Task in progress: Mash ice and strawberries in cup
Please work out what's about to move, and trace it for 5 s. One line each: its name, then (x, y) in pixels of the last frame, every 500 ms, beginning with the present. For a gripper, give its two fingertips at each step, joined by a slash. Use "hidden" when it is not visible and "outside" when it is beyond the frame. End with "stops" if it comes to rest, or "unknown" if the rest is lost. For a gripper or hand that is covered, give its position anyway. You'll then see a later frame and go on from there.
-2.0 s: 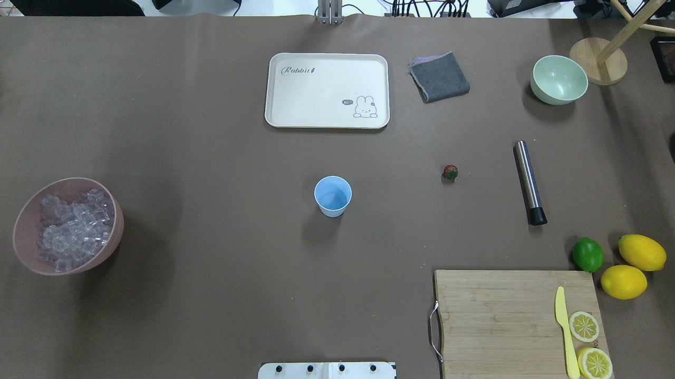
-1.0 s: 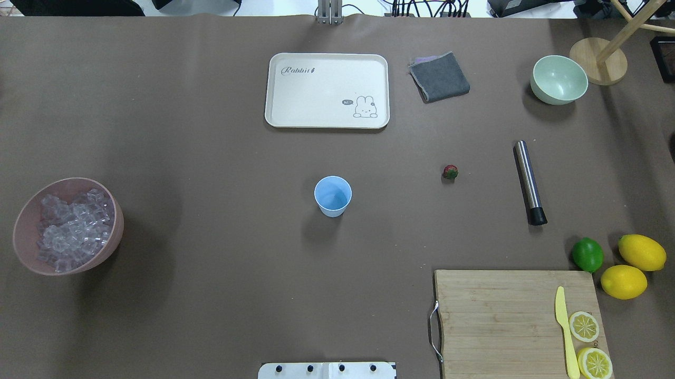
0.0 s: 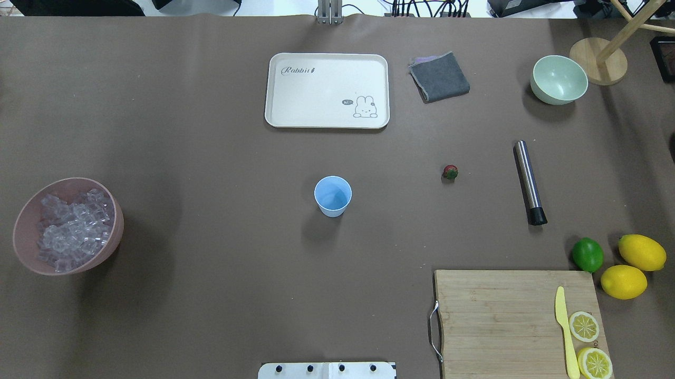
robot's left gripper: outside outside outside outside (2, 155)/(41, 148) (33, 190)/(70, 185) (44, 213)/(80, 213) (41, 215)/(76, 218) (39, 219)/(70, 222) (45, 220)/(68, 223) (46, 222)/(66, 224)

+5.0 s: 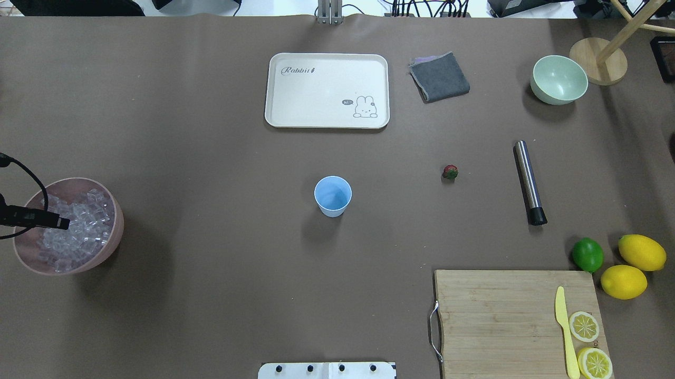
clear ice cube: (59, 234) (59, 234) hidden hidden hidden hidden (53, 225) (74, 202) (121, 176) (195, 167) (268, 180)
robot's left gripper: (46, 222)/(66, 224) (43, 225)/(63, 227) (44, 229)/(64, 231) (48, 231)/(65, 233) (51, 233)/(64, 234) (54, 236)/(65, 237) (49, 229)/(60, 229) (71, 200)/(83, 200) (112, 171)/(125, 169) (193, 166)/(208, 163) (267, 182)/(282, 178)

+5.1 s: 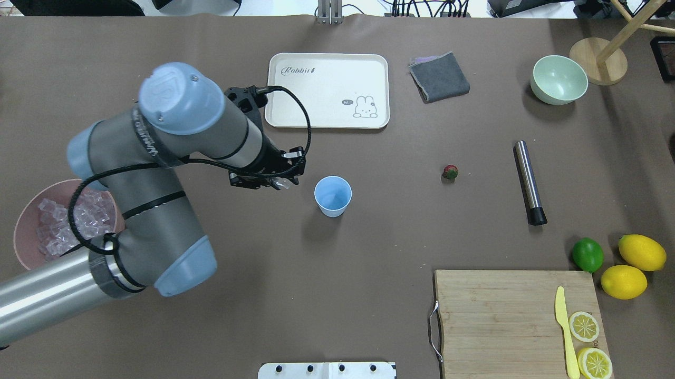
clear ice cube: (281, 183) (311, 182) (323, 188) (330, 194) (331, 200) stops
robot's left gripper: (278, 184)/(293, 179) (311, 184)/(326, 180) (322, 186)/(337, 181) (317, 188)/(342, 180) (292, 186)/(332, 175) (238, 179)/(279, 172) (168, 171)/(209, 168) (77, 163)/(116, 164) (2, 162)/(39, 166) (15, 167)/(52, 168) (38, 195)/(73, 195)

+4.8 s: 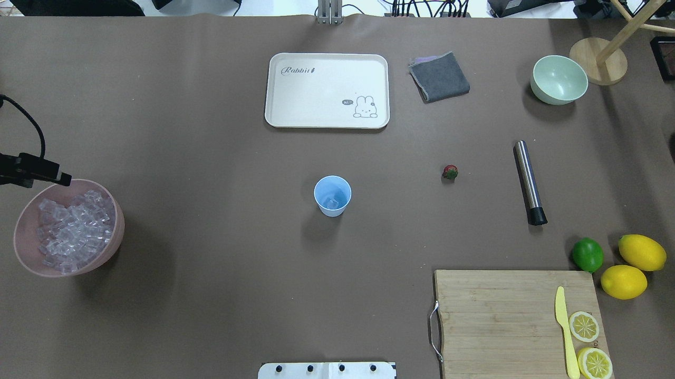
robot's left gripper: (33, 183)/(68, 183) (54, 207)/(88, 210) (52, 217)/(85, 222) (47, 226)/(78, 232) (54, 228)/(84, 235) (61, 227)/(90, 234) (76, 220)/(103, 227) (84, 218)/(108, 225) (85, 220)/(106, 226) (87, 221)/(105, 226) (90, 223)/(102, 226)

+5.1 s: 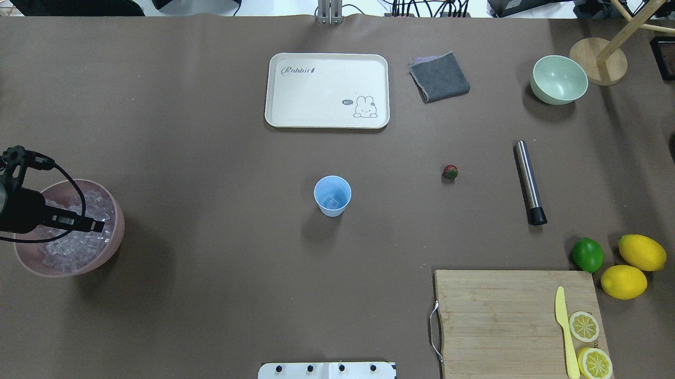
robot's left gripper: (90, 223)/(102, 226) (93, 225)/(104, 228) (94, 210)/(104, 212) (86, 200)/(102, 204) (81, 206)/(98, 211) (85, 219)/(102, 224) (89, 223)/(106, 228) (90, 228)/(107, 233) stops

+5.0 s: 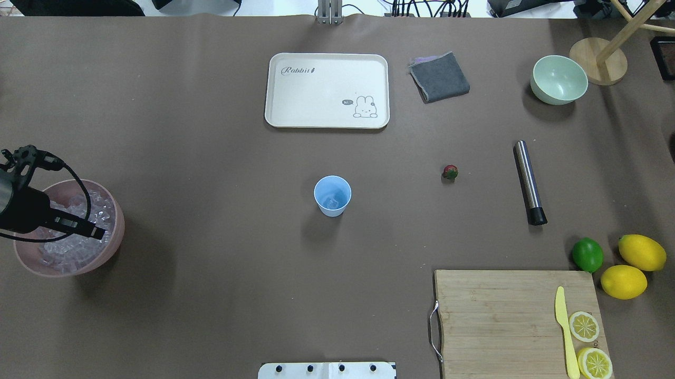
clear ice cube: (93, 237) (87, 232) (109, 209) (161, 180) (240, 179) (311, 189) (319, 192) (327, 196) (334, 199) stops
robot's left gripper: (93, 231)/(102, 234) (86, 229)/(95, 231) (102, 203)/(111, 204) (157, 172)/(168, 171) (238, 176)/(250, 174) (312, 185)/(325, 183) (324, 185)/(337, 183) (323, 184)/(336, 181) (306, 183)/(341, 176) (232, 189)/(268, 189) (136, 194)/(169, 200)

